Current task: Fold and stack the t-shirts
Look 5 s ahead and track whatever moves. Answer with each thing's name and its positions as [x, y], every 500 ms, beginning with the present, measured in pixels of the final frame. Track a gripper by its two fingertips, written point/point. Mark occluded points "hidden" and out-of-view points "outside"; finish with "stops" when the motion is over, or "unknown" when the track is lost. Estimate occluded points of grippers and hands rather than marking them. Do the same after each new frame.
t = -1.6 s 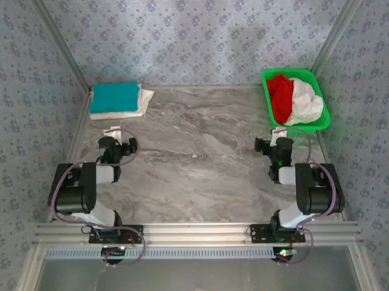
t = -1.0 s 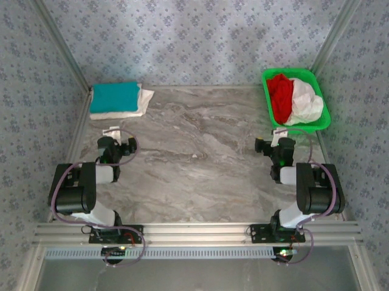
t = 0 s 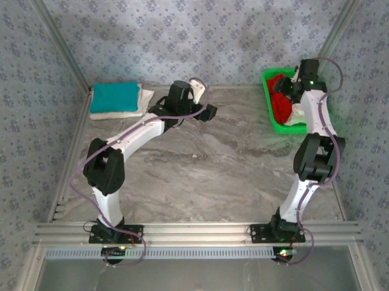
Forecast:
red t-shirt: [280, 97] [280, 97] [280, 97] [280, 97] [281, 85] [276, 73] [246, 86] [228, 139] [226, 152] stops
robot's left gripper: [197, 98]/[214, 107] [197, 108]/[214, 116] [194, 116]/[211, 124] [194, 116]/[211, 123] [193, 113]/[211, 120] [175, 95]/[196, 104] [165, 109]/[186, 117] [167, 120]/[186, 128] [185, 134]/[200, 139] [189, 138]/[203, 142] [197, 140]/[197, 140]
robot's right gripper: [278, 88]/[289, 94] [282, 90]/[293, 96] [273, 94]/[282, 99] [280, 97]/[280, 97] [287, 76]/[288, 76] [288, 26]/[288, 26] [266, 18]/[267, 18] [245, 81]/[264, 86] [246, 125]/[261, 130] [255, 140]/[267, 148] [256, 141]/[267, 149]

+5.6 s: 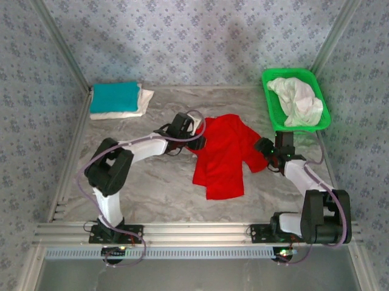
red t-shirt: [226, 152] [226, 152] [222, 148] [216, 143] [210, 137] [217, 130] [228, 123] [217, 126] [191, 135] stops
robot's left gripper: [195, 139]/[203, 141] [201, 144]/[201, 144] [195, 127]/[195, 127] [182, 121]/[182, 121] [141, 106]/[141, 106] [120, 103]/[120, 103] [145, 120]/[145, 120] [132, 112]/[132, 112] [131, 126]/[131, 126] [129, 133]/[129, 133] [126, 147]/[126, 147]
robot's right gripper: [258, 145]/[269, 155] [260, 143]/[272, 153] [258, 148]/[268, 158] [254, 153]/[254, 154] [261, 105]/[261, 106] [287, 79]/[287, 80] [302, 69]/[303, 69] [212, 37]/[225, 39] [226, 94]/[244, 97] [215, 155]/[216, 155] [229, 147]/[229, 148]

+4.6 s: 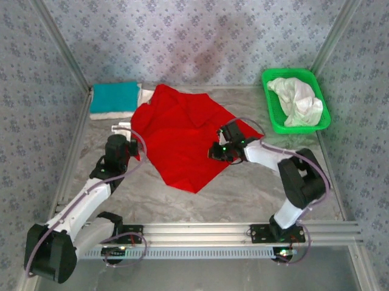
red t-shirt: [191, 135] [190, 136] [191, 137] [192, 137] [201, 142] [202, 144] [201, 144] [200, 149] [198, 155] stops
robot's left gripper: [126, 134]/[126, 134] [131, 151]/[131, 151] [137, 158]/[137, 158] [119, 157]/[119, 157] [142, 161]/[142, 161] [146, 165]/[159, 168] [149, 150]/[156, 150] [153, 157]/[156, 157] [149, 167]/[155, 166] [204, 115]/[215, 128] [207, 123]/[213, 136]
robot's right gripper: [210, 155]/[211, 155] [234, 145]/[235, 146] [211, 144]/[211, 144] [197, 164]/[198, 165] [236, 166]/[236, 166] [247, 168]/[248, 168] [230, 149]/[230, 150] [227, 147]/[228, 147] [240, 124]/[240, 124] [257, 120]/[257, 120] [269, 125]/[269, 125]

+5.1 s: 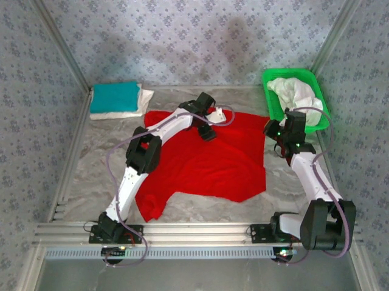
red t-shirt: [198, 156] [198, 156] [198, 155] [197, 154] [197, 152] [196, 151] [196, 151] [196, 151] [196, 150] [194, 146] [193, 141]
robot's left gripper: [206, 123]/[212, 136] [206, 129]/[208, 133] [204, 127]/[204, 127] [193, 82]/[193, 83] [149, 57]/[167, 65] [120, 43]/[135, 46] [123, 125]/[141, 128] [151, 134]/[158, 133] [149, 147]/[156, 146] [148, 155]/[155, 152] [149, 135]/[157, 133]
robot's right gripper: [269, 124]/[269, 124] [268, 124]/[269, 124] [266, 127]/[267, 128] [266, 128]/[266, 129] [261, 132]/[261, 132] [247, 135]/[247, 136] [243, 127]/[243, 127] [243, 127]/[243, 128] [240, 128]/[241, 128] [234, 116]/[234, 116] [239, 100]/[242, 102]

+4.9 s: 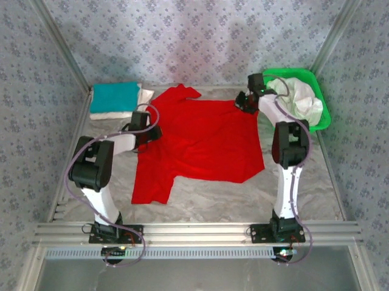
robot's left gripper: [152, 134]/[159, 132] [128, 163]/[142, 156] [125, 201]/[136, 191] [129, 202]/[139, 194] [131, 203]/[140, 196] [136, 198]/[136, 198] [134, 191]/[134, 191] [134, 192]/[134, 192] [135, 192]/[135, 192] [133, 190]/[133, 190] [132, 189]/[132, 188]
robot's right gripper: [237, 106]/[238, 107] [247, 136]/[251, 137] [250, 145]/[255, 146] [252, 149]/[257, 150] [253, 149]/[257, 151] [254, 149]/[258, 151] [252, 159]/[261, 163] [243, 164]/[251, 166] [248, 165]/[248, 166] [257, 167]/[258, 167] [263, 176]/[263, 176]

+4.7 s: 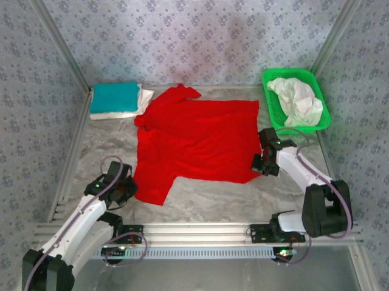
robot's left gripper: [132, 190]/[133, 189] [131, 186]/[131, 186] [132, 183]/[132, 183] [133, 185]/[133, 184] [133, 185]/[134, 185] [132, 183]/[132, 183] [131, 182]/[132, 181] [132, 182]/[132, 182] [131, 182]/[131, 182] [132, 185]/[132, 185] [132, 185]/[132, 185]
robot's right gripper: [259, 171]/[259, 172] [266, 175]/[266, 175] [262, 180]/[270, 188] [259, 176]/[266, 184] [257, 177]/[262, 182] [262, 175]/[262, 176] [259, 174]/[265, 180] [257, 174]/[267, 187] [259, 178]/[267, 186] [258, 179]/[265, 185] [258, 180]/[262, 182]

